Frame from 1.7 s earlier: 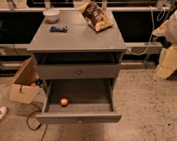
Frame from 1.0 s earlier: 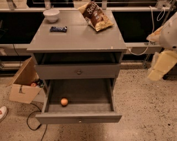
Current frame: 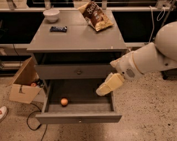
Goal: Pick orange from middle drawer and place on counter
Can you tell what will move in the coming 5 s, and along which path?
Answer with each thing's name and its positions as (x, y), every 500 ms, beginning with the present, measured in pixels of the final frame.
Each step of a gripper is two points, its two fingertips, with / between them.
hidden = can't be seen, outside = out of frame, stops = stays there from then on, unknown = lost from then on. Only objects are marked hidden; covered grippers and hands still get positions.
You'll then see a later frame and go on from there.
robot gripper: (97, 93)/(110, 63) (90, 97)/(103, 69) (83, 101)/(95, 76) (75, 104)/(88, 81) (67, 102)/(80, 82) (65, 101)/(79, 82) (66, 102)/(79, 84) (67, 104)/(78, 87) (64, 107)/(75, 90) (62, 110)/(72, 92) (60, 108)/(67, 95)

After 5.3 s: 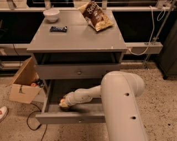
orange: (64, 102) (64, 101) (65, 100) (71, 93) (72, 90) (79, 78) (88, 56) (94, 42) (93, 40) (93, 36) (92, 34)
robot gripper: (59, 105)/(63, 97) (60, 104)/(63, 96) (61, 104)/(63, 96) (66, 97)/(68, 88) (68, 95)/(70, 85) (73, 82)/(76, 72) (82, 61)/(85, 51) (87, 45)/(92, 36) (87, 43)/(91, 34) (86, 39)/(91, 31) (86, 36)/(90, 29)

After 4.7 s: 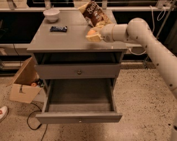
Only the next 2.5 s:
robot gripper: (86, 37)/(90, 29) (86, 35)/(91, 29) (86, 36)/(90, 30) (85, 36)/(89, 31) (86, 36)/(90, 31) (86, 39)/(95, 27)

